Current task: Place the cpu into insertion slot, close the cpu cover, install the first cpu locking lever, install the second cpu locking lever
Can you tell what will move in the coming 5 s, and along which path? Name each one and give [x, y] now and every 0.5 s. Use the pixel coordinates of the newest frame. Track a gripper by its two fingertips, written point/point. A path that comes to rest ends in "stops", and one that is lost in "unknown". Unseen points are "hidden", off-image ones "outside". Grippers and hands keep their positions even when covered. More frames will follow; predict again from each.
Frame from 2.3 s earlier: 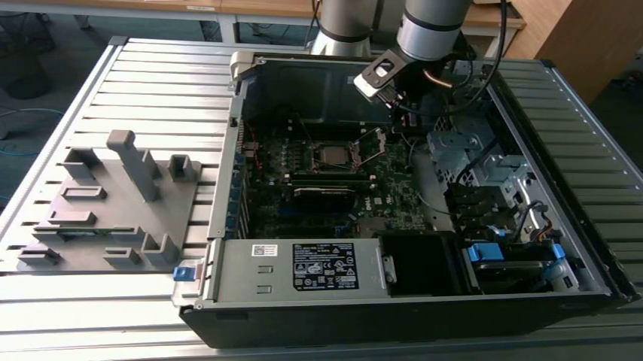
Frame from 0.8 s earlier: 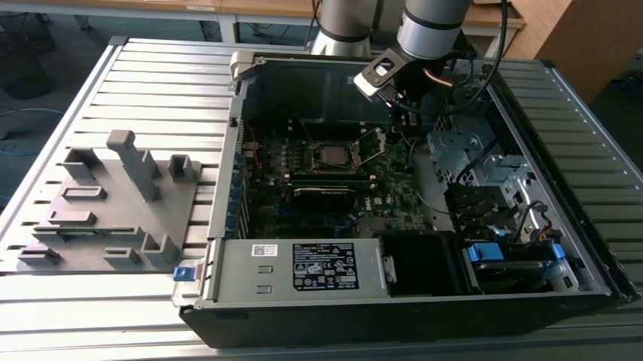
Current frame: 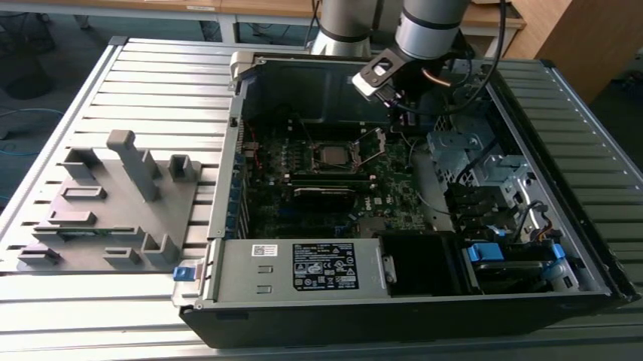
metal cpu socket cover: [369, 146] [368, 146] [367, 146] [367, 145] [367, 145] [366, 145] [365, 145] [363, 144] [361, 144] [358, 144] [356, 144]
gripper: [391, 137]/[391, 136] [390, 137]/[390, 136] [389, 137]/[389, 136] [388, 137]/[388, 136] [388, 137]/[388, 136] [387, 137]/[387, 136] [384, 137]/[384, 137] [381, 137]/[381, 137] [377, 137]/[377, 137] [372, 137]/[372, 137] [367, 137]/[367, 137]

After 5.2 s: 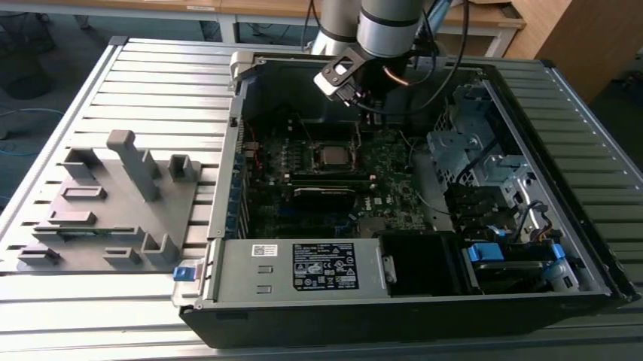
metal cpu socket cover: [355, 143] [349, 147] [343, 151] [338, 154] stops

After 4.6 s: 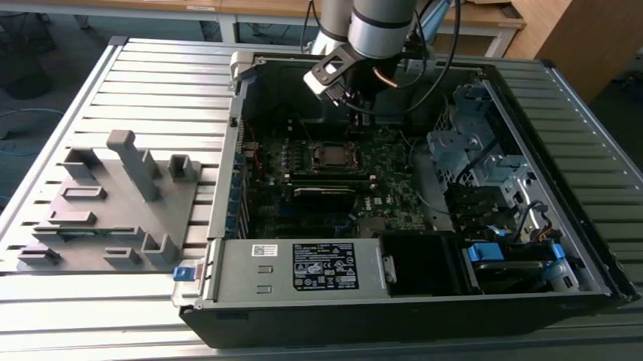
gripper: [353, 138]/[353, 138] [352, 138]/[352, 138] [352, 138]/[352, 138] [351, 139]/[351, 138] [349, 139]/[349, 139] [347, 139]/[347, 139] [344, 141]/[344, 140] stops

